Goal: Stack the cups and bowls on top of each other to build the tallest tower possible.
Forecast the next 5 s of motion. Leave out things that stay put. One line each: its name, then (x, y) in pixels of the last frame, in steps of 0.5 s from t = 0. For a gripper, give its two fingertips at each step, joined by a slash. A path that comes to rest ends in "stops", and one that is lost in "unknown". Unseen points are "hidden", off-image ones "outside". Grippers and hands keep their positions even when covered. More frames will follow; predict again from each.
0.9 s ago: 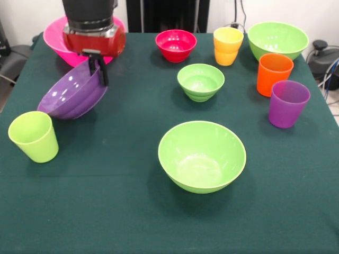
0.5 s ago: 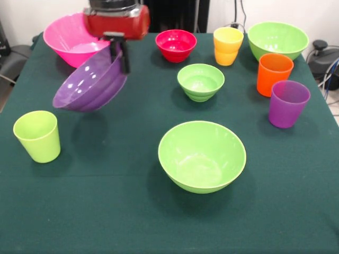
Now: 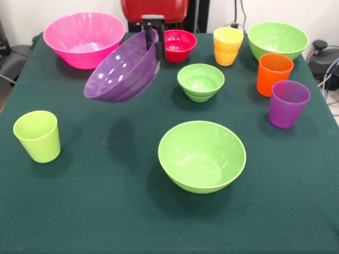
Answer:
purple bowl: (123, 67) (141, 67) (164, 71) (179, 78) (173, 84) (164, 90) (168, 106) (181, 119) (184, 124) (186, 130) (188, 134)
gripper: (162, 58)/(162, 58) (180, 57)/(180, 57) (210, 58)/(210, 58) (229, 70)/(229, 70) (221, 76)/(221, 76) (212, 81)/(212, 81) (217, 100)/(217, 100) (228, 112)/(228, 112) (229, 117)/(229, 117) (230, 122)/(230, 122) (233, 127)/(233, 127)

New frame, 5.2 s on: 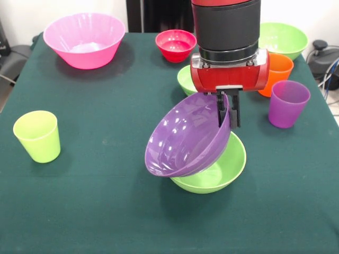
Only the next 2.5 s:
purple bowl: (188, 135) (188, 135) (188, 135) (188, 136) (197, 146) (204, 152)
gripper: (233, 127)/(233, 127) (233, 127)/(233, 127) (233, 128)/(233, 128) (233, 128)/(233, 128) (234, 128)/(231, 128) (245, 128)/(218, 128)

